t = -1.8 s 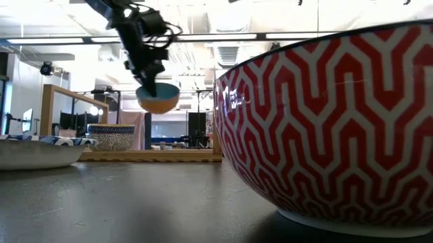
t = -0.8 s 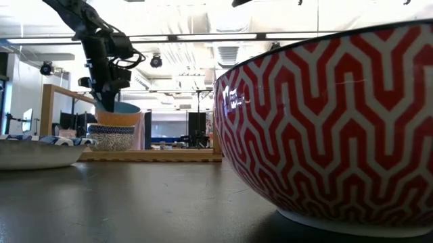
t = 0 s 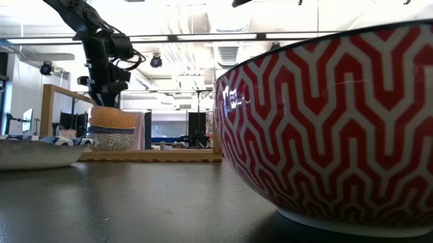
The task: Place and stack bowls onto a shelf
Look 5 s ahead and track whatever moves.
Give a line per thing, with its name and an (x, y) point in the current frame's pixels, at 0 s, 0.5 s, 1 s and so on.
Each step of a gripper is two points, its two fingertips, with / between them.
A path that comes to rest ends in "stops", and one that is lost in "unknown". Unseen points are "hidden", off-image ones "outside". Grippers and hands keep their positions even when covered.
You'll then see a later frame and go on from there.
red and white patterned bowl: (353, 126) (353, 126) (353, 126) (353, 126) (353, 126) (353, 126) (332, 122) (235, 74) (202, 37) (202, 38) (194, 32)
left gripper: (102, 112)/(114, 111) (118, 96)/(127, 94) (137, 70)/(143, 63) (135, 51)/(138, 39) (135, 47)/(137, 34) (135, 47)/(138, 34) (137, 51)/(139, 38) (147, 38)/(147, 25) (169, 23)/(169, 14) (173, 19)/(173, 12) (176, 13)/(176, 6)
right gripper: (232, 7)/(235, 7) (255, 23)/(245, 10) (283, 33)/(267, 9) (334, 60)/(313, 37) (355, 91)/(329, 66) (355, 98)/(335, 82) (323, 81)/(317, 77) (250, 65)/(246, 61) (223, 36)/(220, 32) (214, 37)/(211, 34) (199, 30)/(197, 27)

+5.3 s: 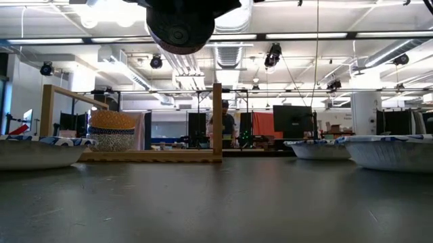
red and white patterned bowl: (181, 22) (177, 22) (179, 22) (176, 33) (162, 52) (127, 73) (118, 100) (116, 109) (115, 113) stops
left gripper: (177, 8)/(177, 0) (175, 9)/(175, 2) (173, 12)/(173, 10) (170, 23)/(173, 20) (158, 45)/(160, 42) (117, 65)/(119, 63) (105, 90)/(108, 88) (105, 99)/(108, 97) (106, 107)/(108, 105) (100, 103)/(109, 103) (124, 81)/(133, 77)
right gripper: (184, 18)/(182, 15) (184, 18)/(181, 14) (189, 24)/(186, 16) (197, 5)/(193, 2) outside outside outside outside (286, 18)/(277, 10) (293, 19)/(285, 10) (320, 34)/(312, 29)

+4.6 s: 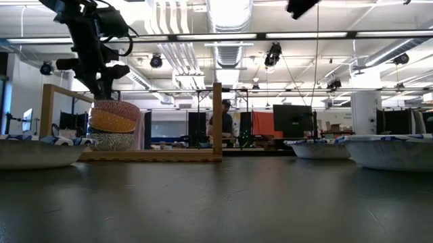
white paper bowl with blue rim: (401, 153) (401, 153) (401, 153) (401, 153) (401, 153) (401, 153) (402, 147) (357, 83) (287, 32) (243, 12) (224, 11)
left gripper: (99, 103)/(110, 102) (131, 76)/(139, 71) (155, 47)/(160, 36) (162, 27)/(165, 12) (163, 29)/(166, 14) (164, 30)/(164, 14) (168, 34)/(166, 17) (182, 8)/(175, 4) outside outside outside
right gripper: (295, 19)/(287, 10) (326, 38)/(318, 34) (360, 69)/(350, 65) (391, 113)/(378, 106) (407, 144)/(396, 135) (414, 154)/(407, 147) (421, 139)/(416, 136) (374, 29)/(370, 27) outside outside outside

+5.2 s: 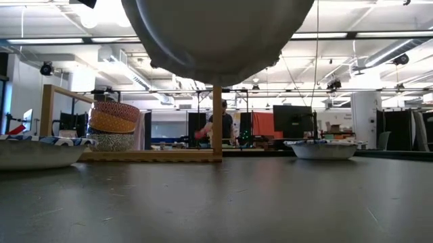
white paper bowl with blue rim: (218, 13) (196, 46) (169, 75) (160, 100) (165, 118) (174, 133) (178, 143) (177, 147) stops
left gripper: outside outside (167, 65)/(169, 61) (170, 92)/(171, 88) (179, 113)/(181, 110) (189, 129)/(191, 127) (189, 144)/(191, 140) (187, 122)/(189, 119) (188, 60)/(188, 52) (189, 18)/(188, 5) (191, 18)/(187, 3)
right gripper: outside outside (298, 53)/(293, 52) (312, 71)/(321, 64) (320, 77)/(330, 72) (322, 77)/(331, 71) (324, 75)/(333, 70) (331, 79)/(341, 74) (334, 105)/(338, 102) (330, 133)/(333, 131) (327, 136)/(329, 133)

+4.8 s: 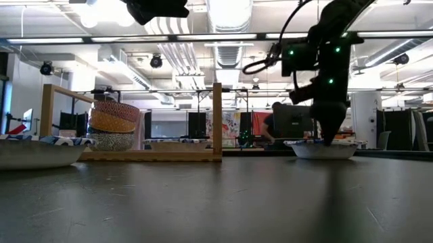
white paper bowl with blue rim: (323, 149) (321, 135) (318, 122) (304, 98) (275, 60) (248, 26) (231, 20) (222, 37) (206, 56) (171, 81) (160, 98)
left gripper: (189, 15)/(187, 1) (193, 21)/(186, 4) (197, 27)/(185, 7) (200, 31)/(185, 8) outside outside outside outside (209, 41)/(211, 36) (180, 83)/(182, 79) (173, 104)/(175, 101)
right gripper: (327, 146)/(329, 143) (327, 124)/(329, 121) (328, 102)/(329, 99) (328, 89)/(329, 86) outside outside outside outside (276, 15)/(289, 9) (298, 29)/(309, 21) (301, 36)/(307, 30)

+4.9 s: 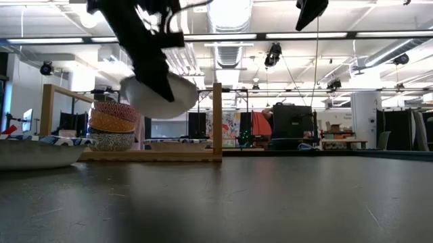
white paper bowl with blue rim: (160, 95) (163, 107) (166, 118) (169, 125) (172, 132) (173, 134) (173, 134) (174, 135) (175, 137) (177, 142) (177, 142)
left gripper: (171, 103)/(174, 99) (179, 109)/(182, 106) (186, 116)/(188, 113) (186, 121)/(188, 118) (186, 126)/(189, 123) (186, 126)/(189, 123) (173, 124)/(176, 121) (162, 128)/(165, 126) (158, 135)/(161, 132) (152, 120)/(155, 117) (104, 120)/(109, 114)
right gripper: (298, 31)/(304, 25) (312, 54)/(321, 48) (323, 72)/(334, 66) (323, 72)/(334, 66) (323, 72)/(334, 66) (322, 71)/(333, 66) (321, 71)/(332, 66) (321, 72)/(332, 66) (321, 72)/(332, 66) (321, 72)/(332, 66) (325, 75)/(332, 71)

